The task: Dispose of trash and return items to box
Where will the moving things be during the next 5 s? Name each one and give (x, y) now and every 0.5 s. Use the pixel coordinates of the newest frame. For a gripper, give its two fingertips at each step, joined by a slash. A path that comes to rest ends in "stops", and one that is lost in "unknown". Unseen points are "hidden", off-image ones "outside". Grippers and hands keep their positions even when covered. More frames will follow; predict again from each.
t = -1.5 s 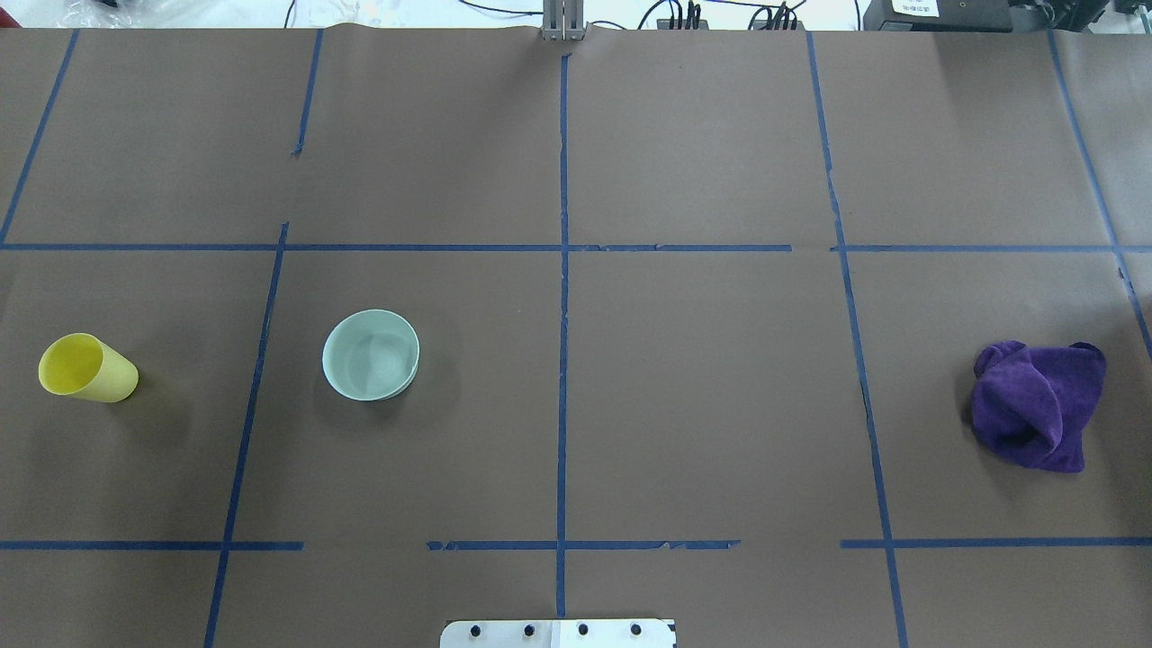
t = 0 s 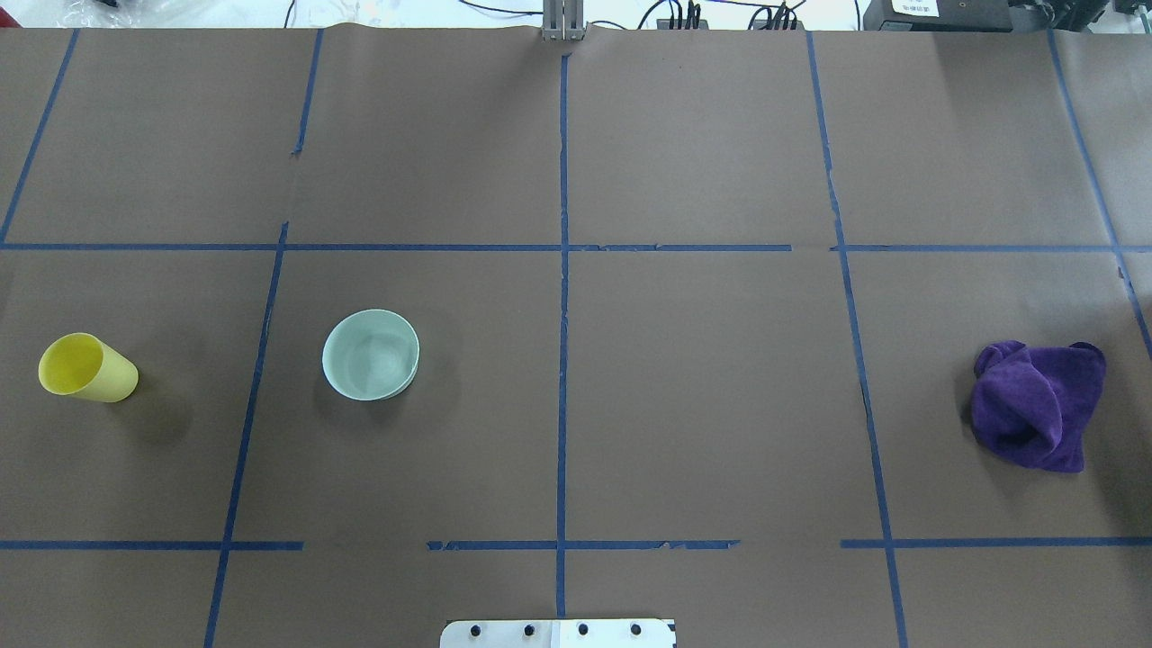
yellow plastic cup: (88, 367) (88, 367) (88, 367) (88, 367) (88, 367) (87, 369) (83, 374) (4, 355) hidden hidden hidden
left gripper: outside outside (38, 288)/(13, 299) (44, 317)/(20, 327) (72, 343)/(51, 350) (72, 351)/(54, 358) (60, 358)/(50, 362) outside outside outside outside

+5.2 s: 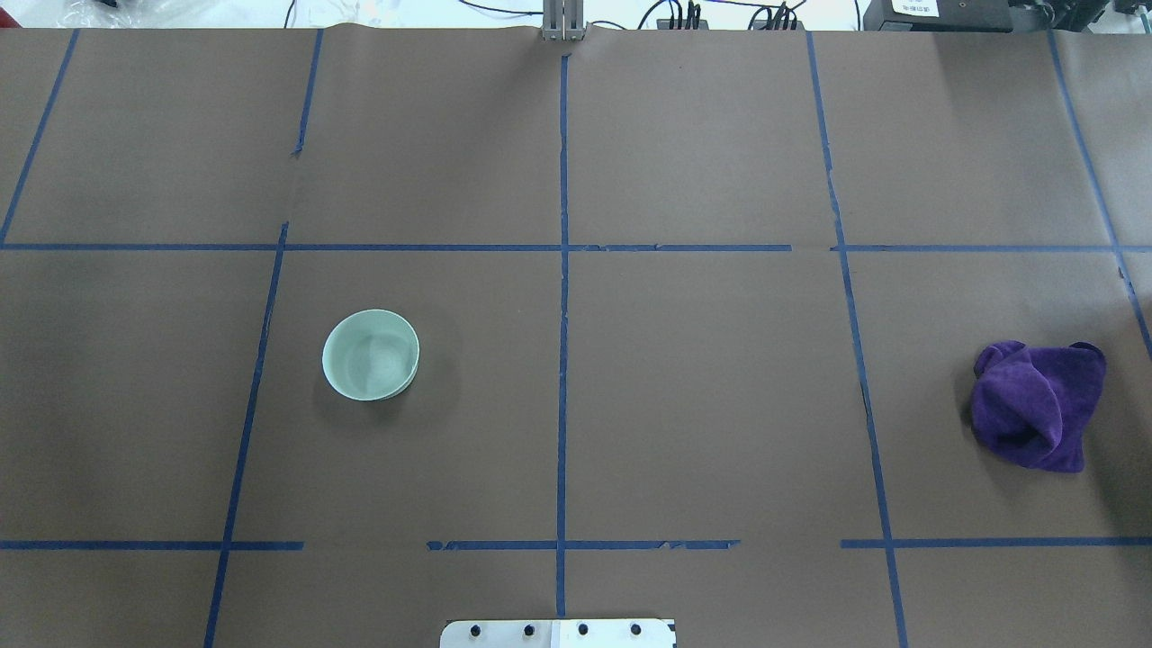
right gripper: outside outside outside outside outside (1085, 299)/(1095, 307) (1016, 373)/(1029, 381) (1008, 404)/(1018, 414) (1026, 403)/(1034, 415) outside outside

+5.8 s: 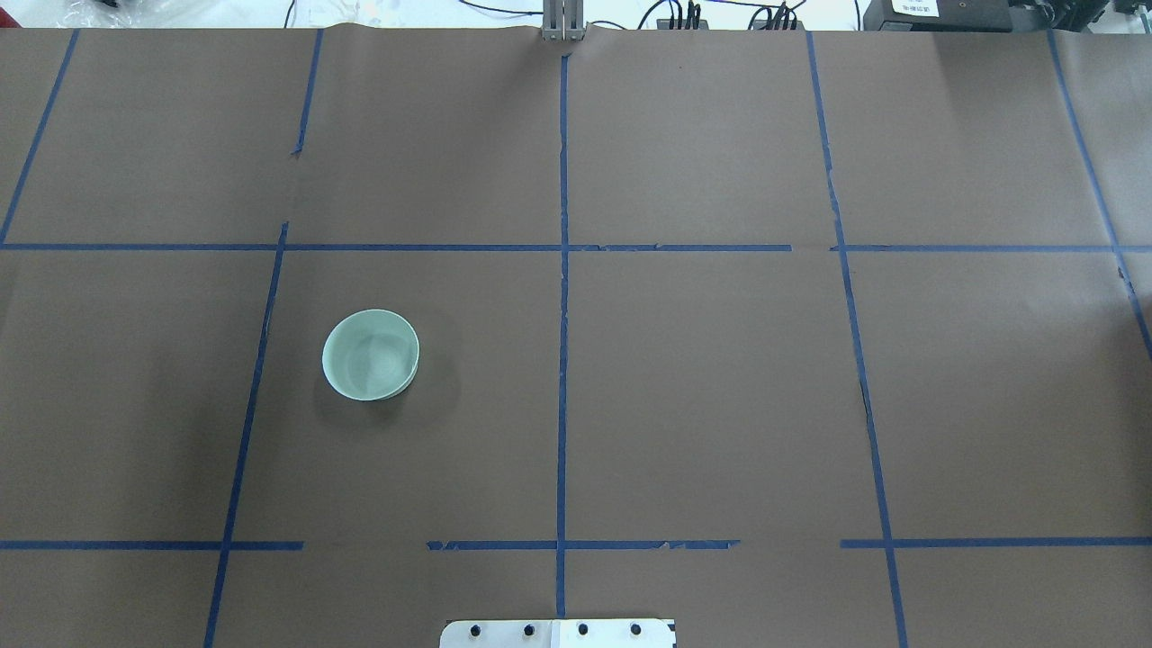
pale green bowl: (371, 355) (371, 355) (371, 355) (371, 355) (369, 354) (365, 351) (328, 317) (46, 205) hidden hidden hidden
left gripper: outside outside outside (327, 319)/(319, 306) (340, 337)/(333, 326) (334, 352)/(329, 344) (292, 317)/(287, 310) outside outside outside outside

